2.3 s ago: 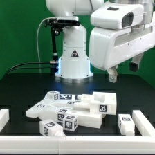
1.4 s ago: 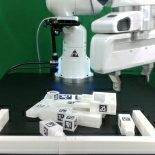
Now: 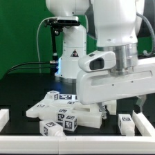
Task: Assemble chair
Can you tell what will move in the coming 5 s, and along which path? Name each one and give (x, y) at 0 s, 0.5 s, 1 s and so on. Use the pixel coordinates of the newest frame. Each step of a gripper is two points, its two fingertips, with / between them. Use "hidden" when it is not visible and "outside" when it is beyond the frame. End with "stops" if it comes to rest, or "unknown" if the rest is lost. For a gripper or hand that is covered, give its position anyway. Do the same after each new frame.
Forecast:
white chair leg: (126, 125) (126, 125) (126, 125) (123, 124) (122, 123) (131, 118) (132, 104) (121, 91) (83, 84) (80, 85) (35, 93)
gripper: (108, 117)/(133, 111) (112, 122)/(137, 117) (112, 128)/(137, 123) (109, 130)/(134, 124) (117, 128)/(127, 126) (130, 124)/(141, 122) (131, 104)/(143, 101) (125, 94)/(136, 92) (83, 85)/(94, 83) (77, 86)/(88, 84) (33, 94)/(44, 92)

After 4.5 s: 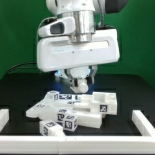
white chair leg: (80, 85) (35, 93) (22, 96) (16, 101) (14, 106) stops
white chair leg: (52, 130) (52, 130) (52, 130) (52, 130) (52, 130) (52, 130) (52, 130) (52, 130) (48, 124) (42, 116) (36, 102)
gripper: (77, 86)/(88, 84) (33, 94)/(44, 92) (29, 96)/(39, 94) (7, 105)/(17, 103) (7, 106)/(24, 103) (19, 103)/(43, 97) (26, 110)/(50, 103) (32, 127)/(56, 119) (36, 127)/(47, 123) (33, 120)/(43, 116) (24, 94)/(34, 92)

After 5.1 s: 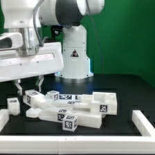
white chair leg: (35, 99) (23, 91) (27, 96) (29, 98) (30, 100) (30, 101) (31, 101) (31, 101) (31, 101) hidden hidden
gripper: (24, 94)/(34, 92) (15, 85)/(25, 84) (20, 89)/(29, 88) (23, 93)/(32, 91) (20, 94)/(35, 92) (21, 89)/(43, 86) (39, 94)/(62, 90) (49, 106)/(75, 102) (55, 108)/(83, 105) (55, 125)/(81, 123) (59, 126)/(81, 125)

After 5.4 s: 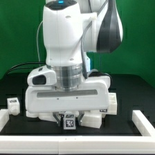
white chair leg: hidden (31, 101) (31, 101) (31, 101) (31, 101) (31, 101) (31, 101) (30, 101) (27, 101) stops
white cube nut with tags: (70, 122) (65, 102) (58, 89) (48, 84) (43, 85) (43, 86) (25, 88) (20, 90) (12, 93) (12, 95) (15, 97)
gripper: (64, 126)/(75, 125) (57, 101)/(69, 99) (57, 97)/(68, 95) (40, 85)/(50, 84) (39, 86)/(49, 85) (38, 89)/(47, 88) (20, 89)/(29, 88) (20, 93)/(29, 92) (7, 97)/(16, 97) (5, 99)/(14, 98) (10, 100)/(19, 99)

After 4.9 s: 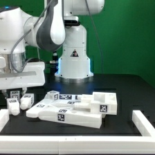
white chair leg: (27, 101) (29, 101) (31, 102) stops
gripper: (10, 100)/(19, 99) (6, 99)/(24, 97) (20, 87)/(42, 85) (43, 89)/(65, 88) (55, 90)/(77, 87) (65, 91)/(87, 87) (57, 100)/(73, 94) (58, 101)/(74, 94) (67, 99)/(85, 92) (77, 101)/(95, 95) (82, 107)/(99, 100)

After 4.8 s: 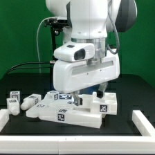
white chair seat: (100, 103) (99, 103) (103, 104) (114, 101) (118, 97) (123, 97) (124, 103) (124, 106) stops
gripper: (80, 103)/(98, 97) (79, 112)/(96, 105) (86, 109)/(89, 108) (100, 103)/(101, 103) (104, 99)/(105, 98) (106, 97)/(107, 97) (108, 103)/(108, 103) (104, 107)/(110, 106) (90, 97)/(110, 94) (82, 101)/(100, 95) (70, 116)/(85, 108)

